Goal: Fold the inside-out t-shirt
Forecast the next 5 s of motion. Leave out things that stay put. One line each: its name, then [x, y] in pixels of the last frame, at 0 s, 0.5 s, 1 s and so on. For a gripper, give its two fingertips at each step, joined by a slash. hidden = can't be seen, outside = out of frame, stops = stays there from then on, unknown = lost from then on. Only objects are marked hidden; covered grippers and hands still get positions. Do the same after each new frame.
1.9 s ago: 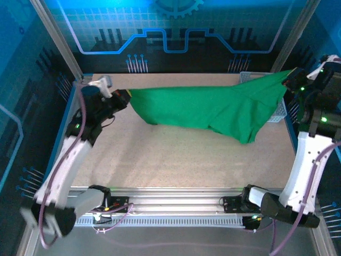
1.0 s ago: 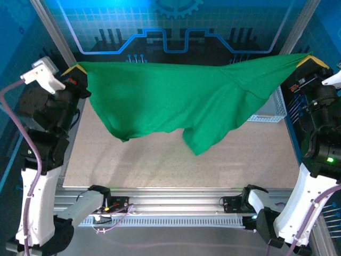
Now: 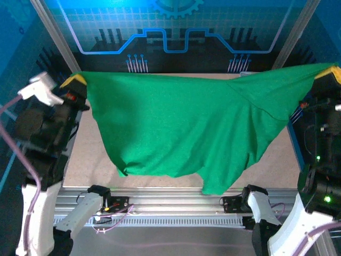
green t-shirt: [195, 123] [191, 122] [187, 121] [185, 120] [186, 120] [186, 120] [189, 119] stops
robot's left gripper: [79, 74]/[79, 74] [126, 84]/[126, 84] [126, 87]/[127, 87] [117, 90]/[128, 84] [130, 133]/[140, 128] [134, 142]/[143, 138] [132, 133]/[142, 129] [139, 151]/[150, 149] [142, 151]/[153, 150] [144, 152]/[151, 151] [132, 148]/[136, 147]
robot's right gripper: [332, 65]/[333, 66] [250, 61]/[250, 61] [228, 65]/[228, 65] [219, 65]/[232, 68] [203, 109]/[217, 111] [201, 133]/[213, 136] [213, 125]/[226, 130] [182, 132]/[195, 132] [180, 138]/[193, 138] [183, 134]/[196, 135] [190, 129]/[203, 132]

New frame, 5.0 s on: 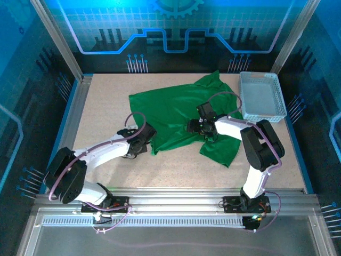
robot's left gripper: [132, 148]/[136, 147] [146, 153]/[157, 153] [136, 151]/[138, 151] [144, 151]/[151, 151] [148, 155]/[154, 155] [147, 153]/[149, 153] [137, 141]/[137, 141] [126, 136]/[126, 136] [127, 132]/[127, 132] [128, 113]/[128, 113] [128, 117]/[128, 117]
robot's right gripper: [190, 129]/[203, 132] [190, 129]/[203, 132] [191, 129]/[204, 132] [193, 130]/[205, 132] [194, 130]/[207, 132] [199, 129]/[212, 131] [210, 134]/[224, 137] [220, 158]/[234, 162] [218, 156]/[221, 157] [214, 122]/[218, 123] [211, 158]/[219, 158]

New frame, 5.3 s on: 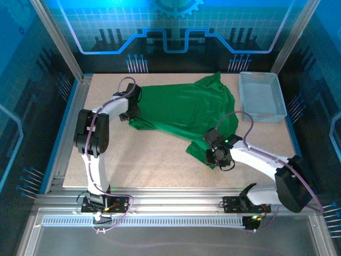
green t-shirt: [189, 113] [189, 113] [189, 113] [185, 104] [185, 103] [185, 103] [185, 104] [185, 104] [185, 104] [187, 101] [189, 108]
robot's left gripper: [128, 116]/[128, 116] [129, 116]/[129, 116] [128, 117]/[129, 117] [131, 100]/[131, 100] [127, 103]/[135, 101] [136, 101]/[145, 99] [141, 97]/[145, 96] [141, 98]/[146, 97] [143, 100]/[143, 100] [136, 98]/[136, 98] [122, 122]/[123, 122]
robot's right gripper: [210, 162]/[217, 162] [212, 166]/[219, 167] [218, 166]/[218, 166] [239, 112]/[239, 112] [234, 97]/[234, 98] [233, 97]/[233, 97] [232, 99]/[232, 100] [232, 100]/[232, 100] [234, 99]/[234, 99] [244, 96]/[244, 96] [257, 120]/[257, 120]

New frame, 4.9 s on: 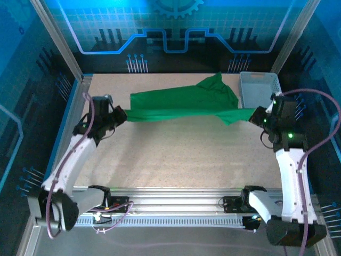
green t-shirt: [189, 103] [188, 127] [187, 124] [184, 103] [188, 110] [187, 107] [178, 72] [173, 67] [179, 111] [179, 122] [176, 119]
robot's left gripper: [124, 114]/[124, 114] [125, 154]/[125, 154] [123, 145]/[123, 145] [116, 93]/[116, 93] [78, 72]/[78, 72] [102, 61]/[103, 61] [92, 26]/[92, 26] [107, 60]/[107, 60] [122, 134]/[122, 134] [114, 147]/[114, 147] [118, 139]/[119, 139]
robot's right gripper: [257, 112]/[258, 112] [248, 148]/[248, 148] [244, 147]/[244, 147] [258, 91]/[258, 91] [292, 70]/[293, 70] [264, 46]/[264, 46] [257, 8]/[257, 8] [235, 55]/[235, 55] [233, 125]/[233, 125] [240, 150]/[240, 150] [231, 115]/[232, 115]

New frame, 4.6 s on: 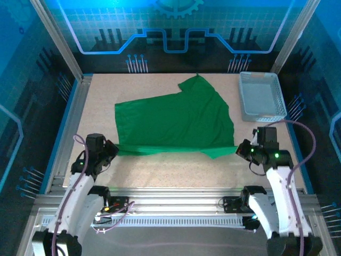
green t-shirt: [178, 122] [176, 118] [175, 116] [175, 116] [175, 116] [175, 116] [175, 116] [177, 117] [179, 121] [179, 127] [179, 128]
robot's left gripper: [115, 148]/[115, 148] [119, 138]/[119, 138] [117, 134]/[117, 134] [116, 132]/[117, 131] [110, 134]/[118, 127] [128, 146]/[136, 141] [124, 143]/[130, 136] [124, 138]/[133, 131] [125, 139]/[133, 131] [125, 151]/[134, 142] [125, 142]/[134, 134]
robot's right gripper: [239, 149]/[240, 149] [228, 110]/[229, 110] [219, 102]/[220, 102] [216, 101]/[216, 101] [215, 104]/[226, 104] [212, 124]/[222, 127] [220, 127]/[230, 130] [216, 121]/[227, 124] [219, 130]/[229, 134] [228, 141]/[239, 147] [201, 136]/[212, 137]

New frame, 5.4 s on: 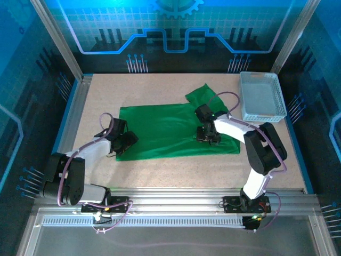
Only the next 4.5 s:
green t-shirt: [179, 128] [179, 128] [179, 128] [179, 128] [179, 128] [179, 128] [179, 128] [179, 128] [179, 125] [180, 121]
robot's left gripper: [124, 148]/[134, 140] [124, 148]/[134, 140] [123, 126]/[134, 118] [126, 115]/[134, 107] [119, 106]/[128, 98] [118, 109]/[127, 101] [119, 108]/[127, 102] [121, 108]/[124, 106] [120, 110]/[121, 110] [116, 103]/[116, 102]
robot's right gripper: [201, 139]/[209, 140] [193, 119]/[200, 120] [204, 100]/[213, 102] [204, 98]/[212, 100] [204, 83]/[211, 84] [202, 88]/[208, 88] [206, 88]/[206, 88] [207, 88]/[207, 88] [209, 84]/[209, 84] [213, 74]/[213, 74]

